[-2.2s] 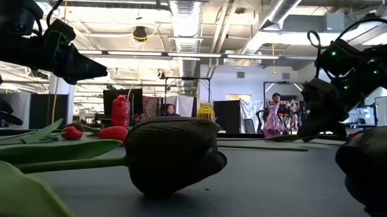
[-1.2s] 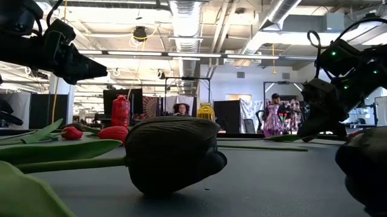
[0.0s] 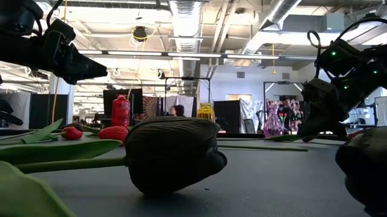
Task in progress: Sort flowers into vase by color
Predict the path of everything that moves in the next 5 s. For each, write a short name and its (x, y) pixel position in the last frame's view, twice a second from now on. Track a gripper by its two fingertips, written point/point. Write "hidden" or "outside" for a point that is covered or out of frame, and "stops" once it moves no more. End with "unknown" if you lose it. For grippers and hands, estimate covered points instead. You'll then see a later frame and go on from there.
red tulip with green stem: (363, 136) (363, 136) (363, 136) (363, 136) (363, 136) (363, 136) (363, 136) (363, 136) (363, 136) (363, 136) (355, 133)
robot's left gripper: (107, 75)/(106, 71) (107, 74)/(107, 64) (109, 57)/(107, 45) (124, 38)/(121, 28) (135, 31)/(131, 22) (145, 62)/(141, 53) (155, 52)/(151, 43) (159, 46)/(156, 37) (159, 49)/(156, 40) stops
robot's right gripper: (298, 135)/(298, 135) (296, 134)/(297, 134) (280, 115)/(281, 116) (255, 52)/(255, 53) (255, 12)/(255, 13) (292, 59)/(292, 60) (355, 82)/(358, 85) (379, 114)/outside (375, 135)/outside outside outside

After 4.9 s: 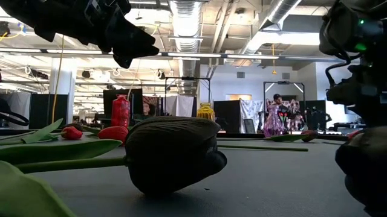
red tulip with green stem: (363, 136) (322, 121) (279, 79) (231, 38) (216, 47) (215, 56) (214, 62) (215, 65) (219, 66) (223, 65) (225, 66)
robot's left gripper: (158, 52)/(155, 43) (158, 51)/(155, 43) (158, 52)/(155, 44) (158, 56)/(156, 49) (164, 57)/(164, 49) (163, 60)/(164, 53) (163, 62)/(164, 54) (162, 62)/(163, 55) (162, 64)/(163, 56) (155, 72)/(154, 65) (166, 65)/(163, 58)
robot's right gripper: (386, 150)/outside (359, 136)/(360, 136) (258, 64)/(258, 64) (219, 28)/(219, 28) (212, 56)/(213, 56) (206, 69)/(206, 69) (203, 79)/(203, 80) (212, 75)/(213, 76) (221, 78)/(226, 82) (250, 82)/(251, 89) (307, 85)/(302, 93)

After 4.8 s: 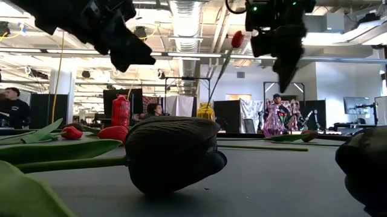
red tulip with green stem: (184, 140) (184, 140) (184, 140) (184, 140) (188, 128) (192, 116) (207, 47) (203, 43) (199, 39) (197, 36) (197, 36)
robot's left gripper: (155, 62)/(152, 54) (171, 79)/(168, 75) (146, 97)/(143, 96) (140, 71)/(137, 68) (136, 63)/(134, 58) (141, 39)/(136, 31) (139, 28)/(135, 17) (179, 34)/(180, 25) (184, 25)/(184, 14) (184, 27)/(185, 17) (192, 27)/(193, 17)
robot's right gripper: (285, 85)/(284, 92) (323, 85)/(313, 91) (223, 90)/(220, 95) (205, 137)/(207, 136) (213, 151)/(213, 151) (213, 120)/(213, 120) (209, 49)/(209, 49) (191, 28)/(191, 28) stops

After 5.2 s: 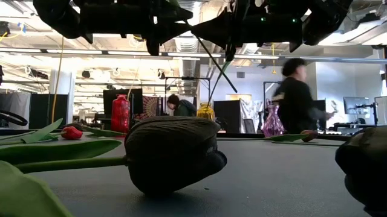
red tulip with green stem: (197, 36) (197, 36) (183, 37) (192, 39) (194, 48) (195, 58) (196, 68) (188, 71) stops
robot's left gripper: (192, 27)/(193, 17) (192, 25)/(192, 24) (185, 32)/(185, 32) (197, 40)/(197, 40) (199, 49)/(199, 49) (198, 68)/(198, 68) (194, 71)/(197, 68) (168, 69)/(171, 65) (134, 66)/(135, 62) (67, 72)/(71, 66) (25, 117)/(32, 115)
robot's right gripper: (192, 30)/(192, 30) (192, 28)/(192, 32) (212, 54)/(212, 62) (222, 80)/(222, 85) (228, 86)/(226, 91) (227, 86)/(226, 91) (226, 85)/(225, 90) (232, 85)/(231, 90) (242, 70)/(240, 78) (243, 69)/(240, 76) (238, 63)/(236, 71)

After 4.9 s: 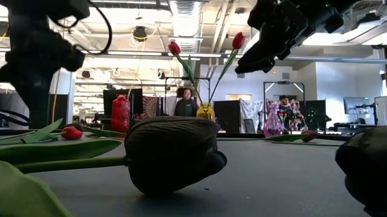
red tulip with green stem: (44, 136) (44, 136) (52, 136) (112, 99) (153, 47) (151, 36) (197, 33) (199, 36) (202, 39) stops
dusky pink tulip with green stem: (27, 135) (27, 135) (27, 136) (40, 123) (77, 121) (96, 135) stops
robot's left gripper: (33, 110)/(40, 107) (11, 137)/(15, 139) (10, 145)/(11, 146) (94, 116)/(94, 116) (153, 49)/(153, 49) (160, 5)/(160, 5) (199, 8)/(199, 8) (202, 31)/(202, 31) (205, 37)/(205, 37) (206, 38)/(206, 38) (203, 24)/(203, 24)
robot's right gripper: (239, 64)/(236, 71) (239, 63)/(236, 71) (238, 63)/(236, 71) (239, 66)/(237, 73) (245, 72)/(243, 80) (247, 74)/(244, 81) (249, 77)/(246, 83) (250, 86)/(247, 89) (255, 89)/(251, 92) stops

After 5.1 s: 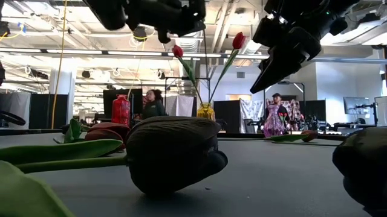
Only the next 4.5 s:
red tulip with green stem: (204, 36) (201, 41) (199, 47) (201, 56) (207, 62) (213, 63) stops
robot's left gripper: (204, 26)/(204, 26) (200, 41)/(200, 41) (200, 54)/(200, 54) (204, 68)/(204, 68) (206, 81)/(206, 81) (207, 88)/(212, 89) (188, 80)/(193, 81) (170, 43)/(172, 38) (169, 27)/(169, 18) (171, 28)/(170, 20)
robot's right gripper: (256, 88)/(252, 92) (259, 90)/(254, 94) (258, 90)/(254, 94) (256, 88)/(252, 92) (255, 88)/(251, 92) (255, 88)/(251, 92) (256, 89)/(252, 92) (286, 105)/(281, 109) (329, 119)/(323, 120) (356, 122)/(357, 122)

